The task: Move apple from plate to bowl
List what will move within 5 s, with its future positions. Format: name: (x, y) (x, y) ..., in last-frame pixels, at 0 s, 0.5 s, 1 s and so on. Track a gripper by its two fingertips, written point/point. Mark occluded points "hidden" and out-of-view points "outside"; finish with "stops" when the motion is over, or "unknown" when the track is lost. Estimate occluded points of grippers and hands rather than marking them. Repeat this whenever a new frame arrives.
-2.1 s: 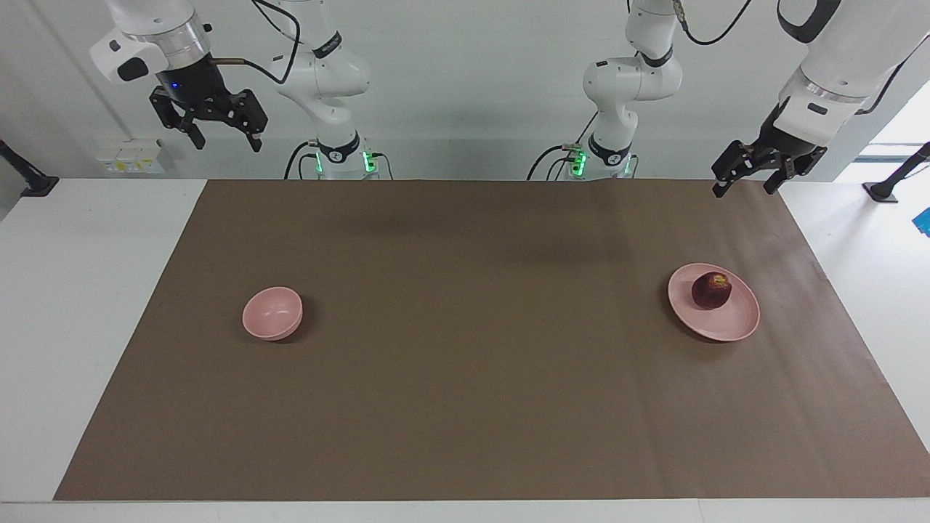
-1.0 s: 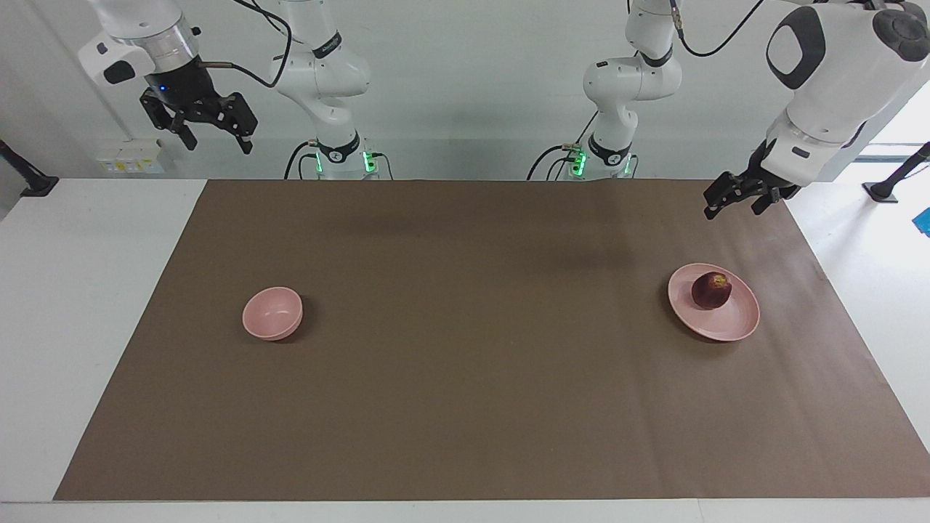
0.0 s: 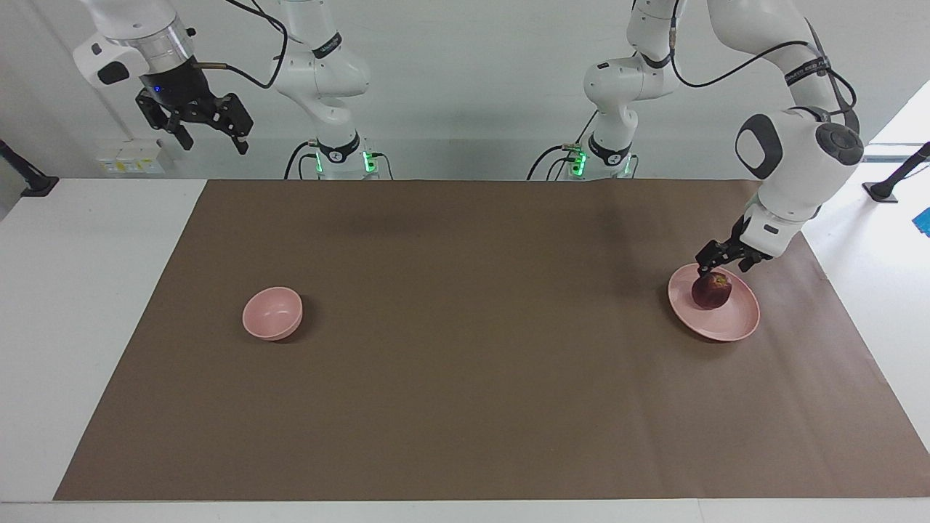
dark red apple: (711, 291) (711, 291) (711, 291) (710, 290) (709, 289) (703, 283) (671, 269) (605, 252) (552, 234) (526, 218) (479, 201)
robot's left gripper: (704, 275)/(742, 270) (700, 294)/(736, 290) (696, 295)/(732, 291) (700, 298)/(729, 295) (699, 297)/(729, 294) (692, 289)/(720, 286) (668, 275)/(697, 275) (599, 262)/(622, 254) (546, 250)/(562, 233) (526, 237)/(535, 212) (482, 219)/(487, 189)
robot's right gripper: (191, 146)/(242, 150) (191, 146)/(242, 150) (191, 146)/(242, 150) (191, 146)/(242, 150) (191, 146)/(242, 150) (193, 147)/(244, 150) (202, 155)/(251, 149) (242, 172)/(282, 148) (289, 193)/(317, 159) (314, 197)/(331, 159) (336, 194)/(347, 154)

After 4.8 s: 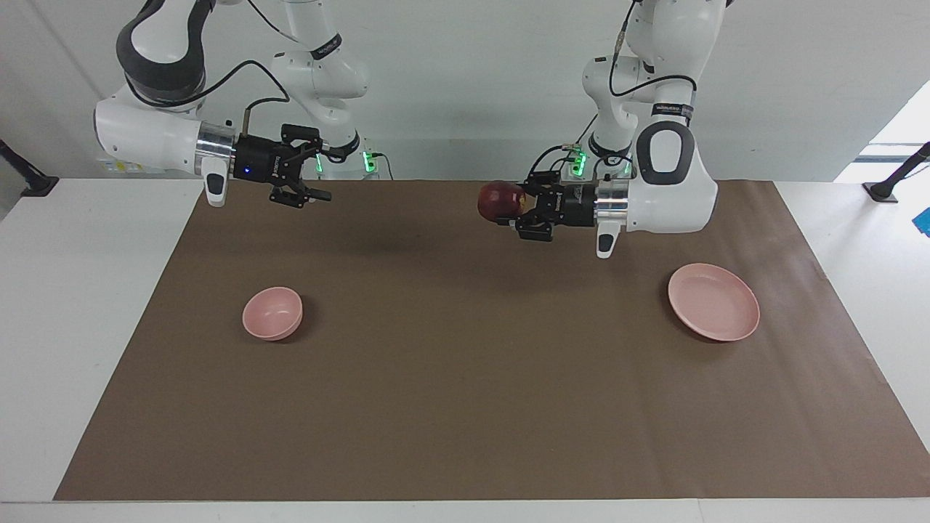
dark red apple: (500, 202) (435, 201) (399, 181) (383, 172) (370, 170) (365, 166) (361, 162) (361, 162) (354, 167) (334, 186) (305, 221)
robot's left gripper: (500, 220)/(507, 192) (433, 219)/(433, 188) (398, 198)/(398, 168) (384, 191)/(384, 161) (370, 189)/(370, 159) (362, 180)/(363, 150) (361, 178)/(361, 149) (364, 181)/(365, 144) (406, 223)/(398, 183) (426, 239)/(418, 201) (454, 260)/(449, 226)
robot's right gripper: (332, 196)/(343, 157) (344, 191)/(355, 151) (353, 192)/(365, 156) (362, 185)/(375, 154) (364, 182)/(377, 150) (365, 181)/(377, 152) (364, 179)/(376, 151) (366, 175)/(377, 147) (358, 180)/(370, 155) (335, 198)/(353, 175) (298, 233)/(323, 214)

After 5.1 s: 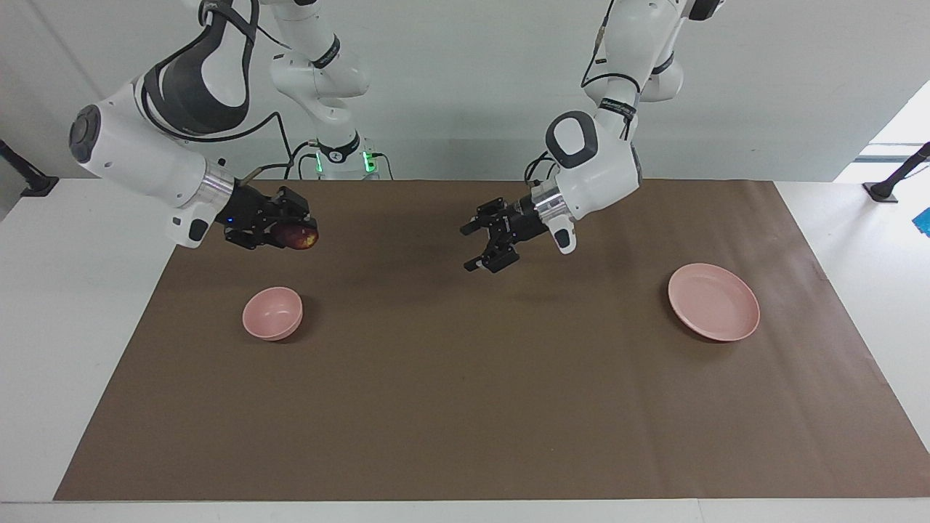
dark red apple: (296, 231) (278, 278) (276, 299) (278, 304) stops
robot's left gripper: (466, 267)/(462, 234) (503, 277)/(510, 248) (562, 277)/(579, 256) (606, 277)/(631, 264) (638, 279)/(672, 272) (669, 269)/(712, 268) (694, 232)/(741, 230) (705, 209)/(754, 207) (707, 203)/(757, 202) (704, 196)/(754, 195) (715, 197)/(764, 194)
robot's right gripper: (285, 244)/(313, 226) (259, 292)/(294, 272) (258, 315)/(291, 295) (258, 317)/(289, 297) (260, 321)/(291, 301) (261, 324)/(291, 304) (261, 324)/(292, 304) (255, 326)/(292, 302) (237, 299)/(283, 288) (259, 251)/(307, 250) (226, 183)/(278, 184)

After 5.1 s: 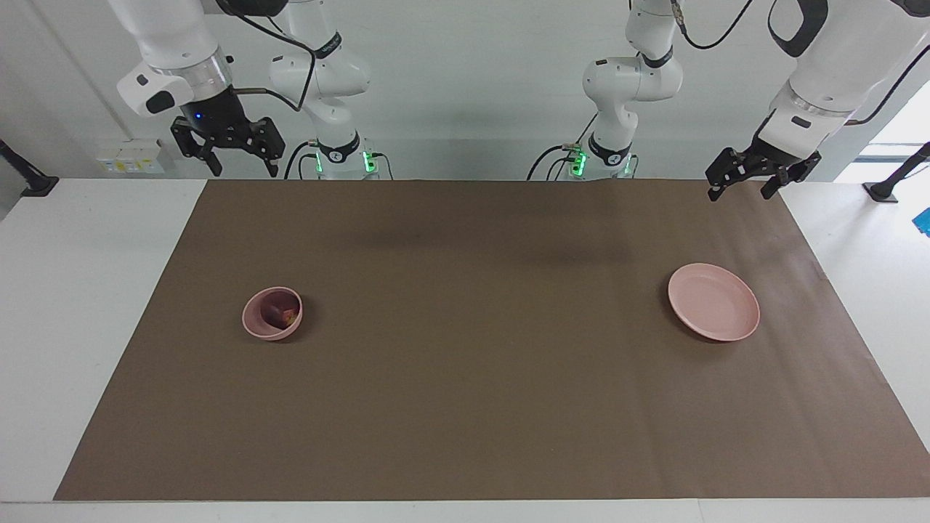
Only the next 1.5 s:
robot's right gripper: (221, 173)/(273, 174) (210, 145)/(263, 147) (204, 149)/(258, 149) (202, 148)/(256, 149)

